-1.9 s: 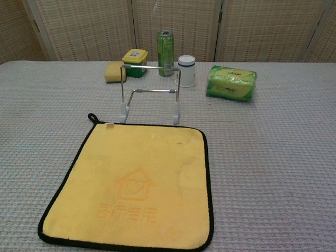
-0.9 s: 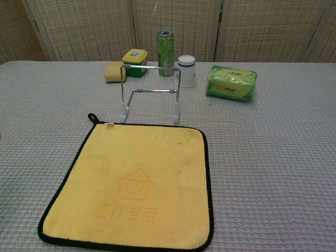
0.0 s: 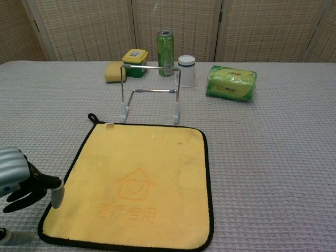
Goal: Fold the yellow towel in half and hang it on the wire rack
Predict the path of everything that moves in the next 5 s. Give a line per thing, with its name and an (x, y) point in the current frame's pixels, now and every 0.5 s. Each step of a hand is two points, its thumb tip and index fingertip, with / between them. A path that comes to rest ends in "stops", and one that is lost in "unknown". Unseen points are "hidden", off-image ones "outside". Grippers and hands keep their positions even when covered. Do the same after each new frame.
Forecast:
yellow towel with dark backing: (134, 185) (134, 185) (134, 185) (135, 184) (136, 184) (136, 184) (135, 183) (134, 183) (132, 178) (134, 165) (137, 158)
left robot hand: (33, 236)/(56, 207) (41, 244)/(63, 215) (46, 241)/(66, 211) (52, 227)/(66, 210) (57, 220)/(67, 209) (58, 218)/(65, 208) (56, 218)/(63, 208) (53, 217)/(60, 207) (48, 212)/(56, 200) (59, 176)/(65, 166) (76, 148)/(81, 137)
right robot hand: outside outside outside outside (311, 194)/(266, 133) (262, 226)/(227, 184) (221, 249)/(195, 218) (205, 248)/(189, 226) (194, 239)/(193, 225) (193, 204)/(195, 193) (194, 167)/(198, 158)

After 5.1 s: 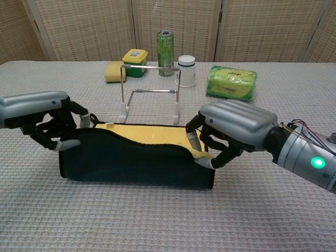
yellow towel with dark backing: (138, 156) (143, 150) (145, 144) (144, 143) stops
left robot hand: (80, 142)/(85, 131) (91, 131)/(95, 120) (98, 125)/(102, 115) (95, 124)/(104, 109) (81, 120)/(98, 87) (62, 115)/(79, 77) (50, 116)/(70, 75) (41, 112)/(60, 70) (38, 113)/(58, 71) (36, 115)/(56, 74) (34, 118)/(53, 76)
right robot hand: (195, 160)/(199, 151) (198, 147)/(203, 139) (198, 139)/(202, 131) (194, 136)/(198, 128) (191, 134)/(194, 126) (188, 131)/(185, 117) (197, 135)/(176, 97) (210, 141)/(198, 126) (214, 150)/(204, 139) (209, 152)/(200, 141) (205, 151)/(195, 141)

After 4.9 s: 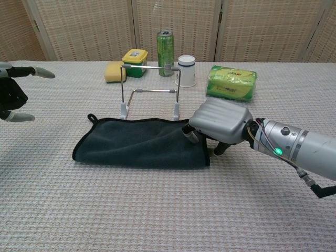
yellow towel with dark backing: (143, 143) (141, 143) (137, 138) (148, 98) (159, 69) (155, 58) (152, 59) (149, 66) (148, 75) (148, 85) (149, 87)
left robot hand: (34, 118)/(54, 77) (31, 117)/(51, 75) (26, 111)/(45, 69) (21, 108)/(42, 64) (18, 107)/(37, 62) (12, 110)/(31, 65) (6, 114)/(25, 70) (3, 116)/(21, 72) (1, 118)/(17, 74) (0, 113)/(15, 68) outside
right robot hand: (207, 152)/(196, 142) (200, 149)/(188, 139) (192, 122)/(183, 114) (182, 49)/(168, 33) (172, 8)/(158, 3) (164, 2)/(149, 0) (159, 5)/(144, 0) (153, 17)/(141, 2) (156, 26)/(137, 1) (164, 20)/(152, 0) (188, 26)/(179, 0)

